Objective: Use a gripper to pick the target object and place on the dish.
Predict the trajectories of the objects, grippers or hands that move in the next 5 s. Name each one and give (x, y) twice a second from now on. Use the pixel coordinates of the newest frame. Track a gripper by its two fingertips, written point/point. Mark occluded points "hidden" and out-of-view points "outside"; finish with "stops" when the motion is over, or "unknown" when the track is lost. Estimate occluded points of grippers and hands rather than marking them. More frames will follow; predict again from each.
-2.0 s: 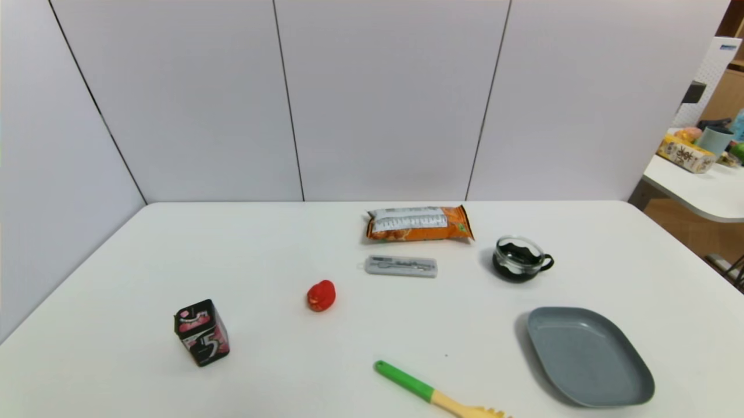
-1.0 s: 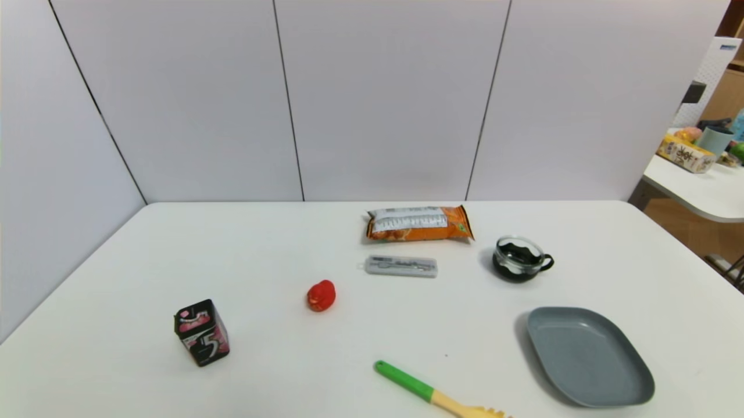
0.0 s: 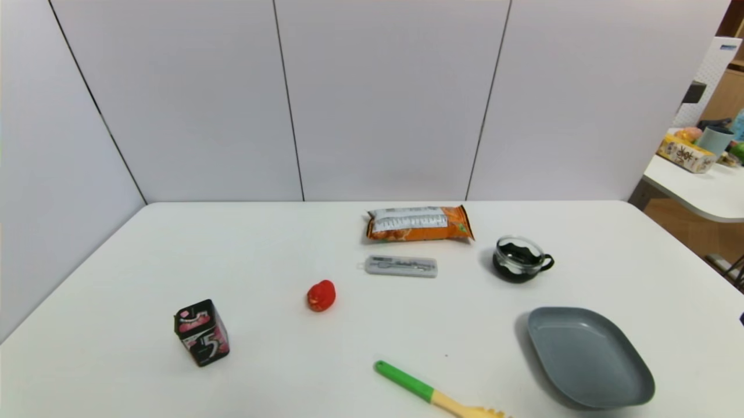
robot's right gripper: (739, 308)/outside (666, 250)/(704, 201) (587, 221)/(612, 179) (523, 223)/(540, 180) (471, 232)/(487, 191) (431, 235)/(446, 197) (427, 256)/(438, 216) (417, 276)/(426, 233) (404, 289)/(412, 245) (402, 280)/(411, 239) (404, 278)/(415, 240)

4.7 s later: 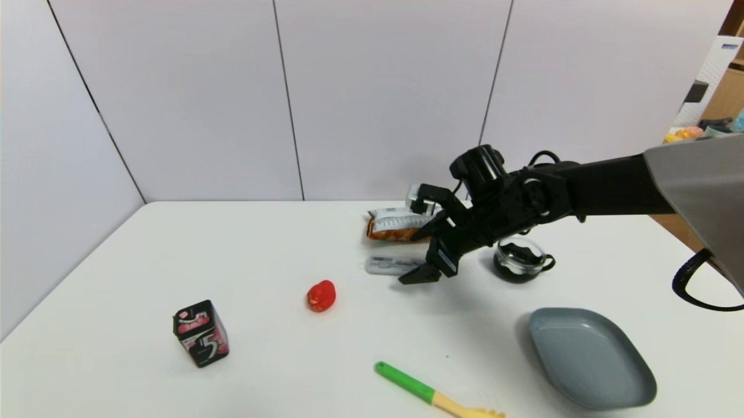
gray translucent plastic case: (401, 266) (401, 266) (401, 266) (401, 266) (401, 266) (401, 266) (402, 266) (402, 266) (403, 250) (407, 230) (450, 197)
robot's right gripper: (402, 277)/(413, 238) (404, 279)/(415, 241) (404, 284)/(415, 246) (401, 284)/(412, 248) (400, 284)/(411, 248) (400, 286)/(412, 249) (404, 277)/(409, 258) (406, 273)/(409, 262) (402, 262)/(405, 250) (410, 233)/(414, 221) (451, 197)/(456, 187)

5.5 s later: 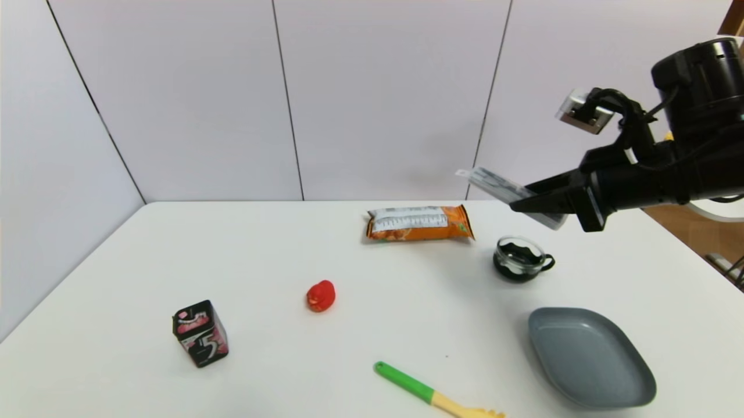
gray translucent plastic case: (517, 199) (594, 217) (692, 231) (718, 307) (687, 280) (650, 299) (612, 326) (597, 337) (592, 343) stops
robot's right gripper: (514, 203)/(521, 192) (592, 224)/(601, 210) (694, 245)/(710, 232) (716, 329)/(734, 313) (681, 284)/(699, 270) (626, 332)/(641, 319) (606, 339)/(619, 327) (593, 343)/(606, 332) (589, 348)/(602, 337) stops

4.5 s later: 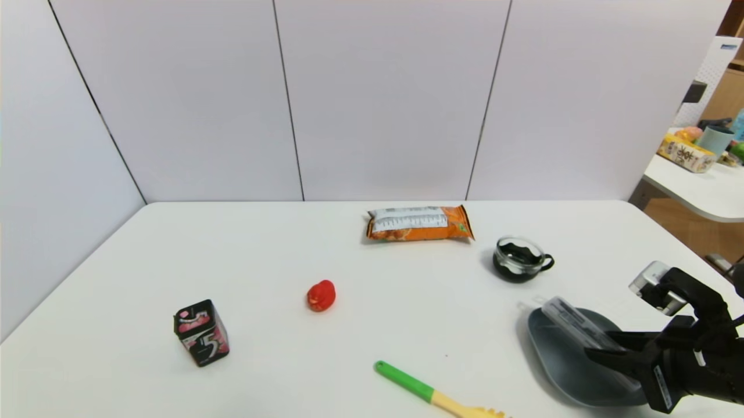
robot's right gripper: (589, 349)/(601, 338) (594, 352)/(606, 340) (597, 352)/(609, 340) (597, 353)/(609, 340) (596, 352)/(608, 340) (593, 357)/(610, 339) (586, 364)/(616, 330) (589, 347)/(627, 307) (640, 330)/(700, 290) (704, 336)/outside outside

